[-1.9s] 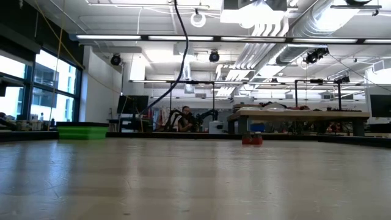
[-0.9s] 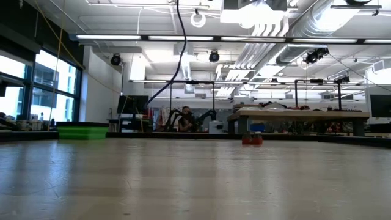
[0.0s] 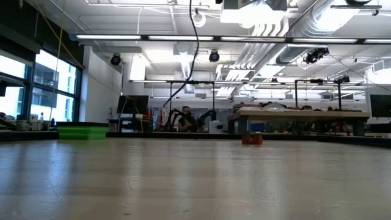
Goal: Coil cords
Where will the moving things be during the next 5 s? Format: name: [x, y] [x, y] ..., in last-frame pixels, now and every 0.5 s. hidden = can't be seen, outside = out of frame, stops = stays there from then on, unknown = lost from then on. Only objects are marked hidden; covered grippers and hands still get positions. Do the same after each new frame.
black cord: [194, 57] [184, 58] [167, 66] [166, 70] [165, 73] [168, 74] [166, 76] [172, 76] [171, 76] [171, 73] [170, 69]

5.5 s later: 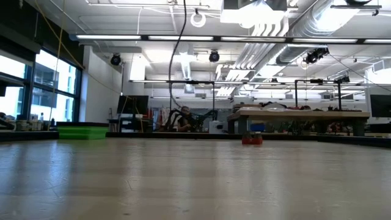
black cord: [170, 66] [160, 76] [174, 77] [172, 75] [170, 73] [167, 70] [167, 69] [168, 67] [170, 67] [170, 68] [163, 65]

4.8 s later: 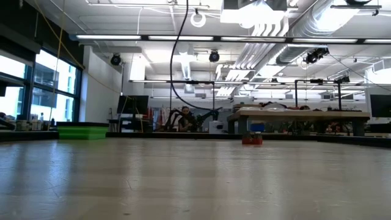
black cord: [170, 71] [152, 55] [154, 48] [155, 44] [156, 45] [156, 46] [142, 46] [156, 48] [187, 45] [151, 43] [166, 40]

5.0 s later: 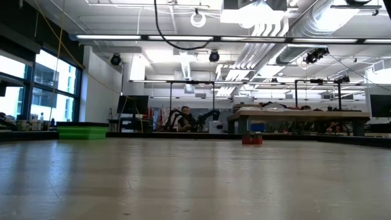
black cord: [166, 40] [156, 41] [154, 42] [157, 42] [153, 42] [155, 42] [156, 42] [154, 38] [149, 32] [152, 30] [153, 29]

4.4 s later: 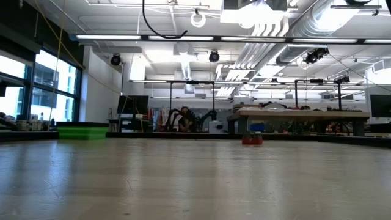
black cord: [152, 30] [153, 29] [154, 29] [156, 30] [159, 32] [173, 31] [207, 27] [190, 29] [182, 33] [186, 34] [183, 36]

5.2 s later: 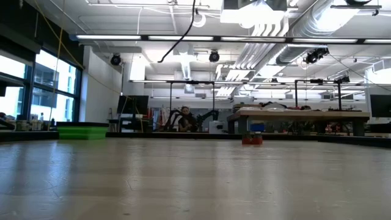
black cord: [184, 36] [174, 35] [177, 35] [176, 34] [171, 32] [167, 30] [167, 30] [168, 30] [169, 31] [153, 24] [138, 17]

